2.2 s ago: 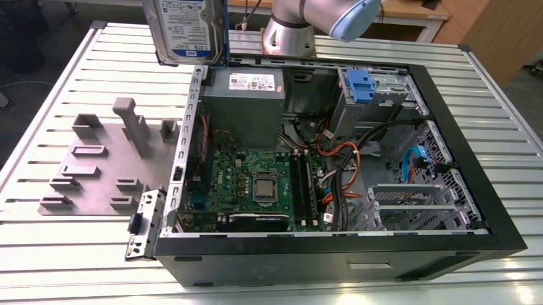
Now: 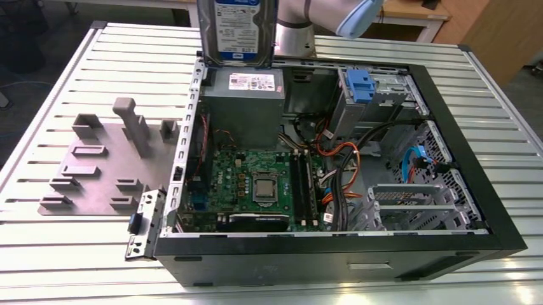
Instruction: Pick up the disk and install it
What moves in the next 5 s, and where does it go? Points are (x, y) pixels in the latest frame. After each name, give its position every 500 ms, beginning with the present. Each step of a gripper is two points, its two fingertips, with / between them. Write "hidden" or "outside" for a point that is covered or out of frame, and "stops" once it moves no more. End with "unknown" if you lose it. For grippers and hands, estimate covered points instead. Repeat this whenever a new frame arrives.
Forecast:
hard disk in blue caddy: (238, 22) (254, 23) (268, 23) (278, 24) (285, 24) (289, 26) (290, 28) (291, 30) (293, 38) (295, 46) (296, 55)
gripper: outside outside outside outside/(281, 0) outside/(290, 1) outside/(294, 1) outside/(294, 1) outside/(295, 6) (295, 3)/(297, 13) (297, 11)/(298, 22) (298, 20)/(300, 32)

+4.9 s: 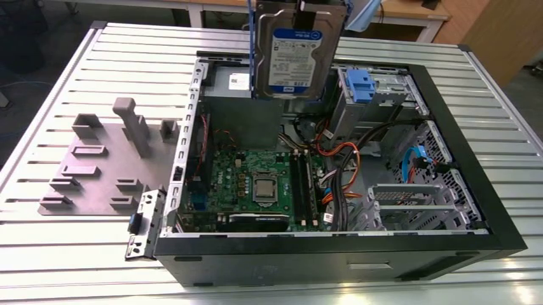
hard disk in blue caddy: (296, 53) (297, 61) (299, 69) (299, 70) (300, 72) (300, 73) (301, 75) (301, 77) (302, 78) stops
gripper: (298, 18)/(300, 30) (300, 28)/(302, 40) (301, 35)/(303, 48) (302, 37)/(304, 50) (302, 37)/(304, 50) (302, 37)/(304, 51) (302, 40)/(304, 53) (303, 42)/(305, 56) (303, 46)/(306, 60) stops

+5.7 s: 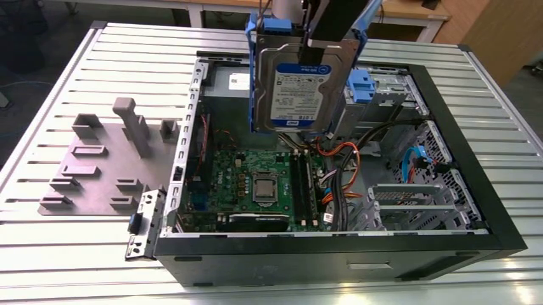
hard disk in blue caddy: (303, 84) (304, 91) (305, 98) (307, 105) (308, 112) (309, 114) (311, 116) (313, 117) (320, 117) (329, 117) (338, 118)
gripper: (304, 49)/(307, 64) (305, 54)/(308, 69) (307, 62)/(309, 78) (309, 70)/(311, 87) (310, 77)/(313, 95) (311, 82)/(314, 100) (311, 82)/(314, 100) (313, 82)/(316, 100) (324, 82)/(328, 101) (336, 83)/(340, 101) (347, 83)/(352, 101)

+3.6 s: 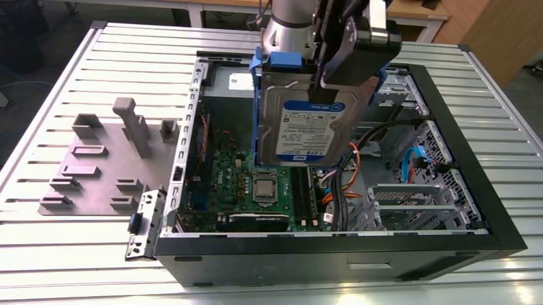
hard disk in blue caddy: (313, 117) (322, 117) (331, 117) (340, 118) (349, 118) (360, 119) (365, 119) (366, 119) (366, 120) (368, 125) (372, 132)
gripper: (315, 82)/(318, 100) (327, 83)/(330, 101) (338, 83)/(343, 101) (348, 83)/(353, 101) (353, 84)/(358, 102) (366, 84)/(372, 102) (371, 85)/(377, 103) (372, 85)/(378, 103) (372, 85)/(378, 103) (373, 89)/(380, 107) (377, 97)/(384, 117)

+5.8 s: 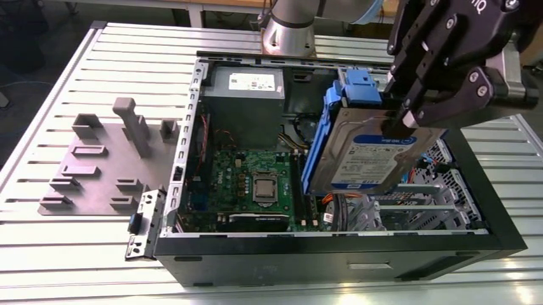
hard disk in blue caddy: (378, 147) (379, 148) (381, 148) (387, 149) (397, 149) (410, 149) (425, 150) (438, 150) (450, 151) (459, 151) (466, 151)
gripper: (384, 112)/(391, 133) (385, 113)/(392, 134) (386, 113)/(394, 134) (394, 113)/(402, 135) (405, 113)/(414, 135) (420, 114)/(430, 135) (435, 114)/(446, 135) (452, 114)/(463, 135) (467, 115)/(479, 135) (478, 115)/(490, 136) (482, 115)/(495, 136)

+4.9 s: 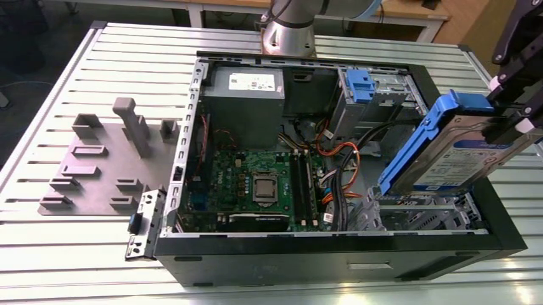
hard disk in blue caddy: (466, 151) (466, 151) (467, 151) (468, 151) (470, 152) (467, 154) (462, 156) (456, 158) stops
gripper: (481, 115)/(494, 136) (482, 115)/(495, 136) (482, 115)/(495, 136) (485, 115)/(498, 136) (488, 118)/(500, 138) (482, 123)/(494, 143) (477, 124)/(489, 144) (473, 124)/(484, 144) (470, 126)/(481, 146) stops

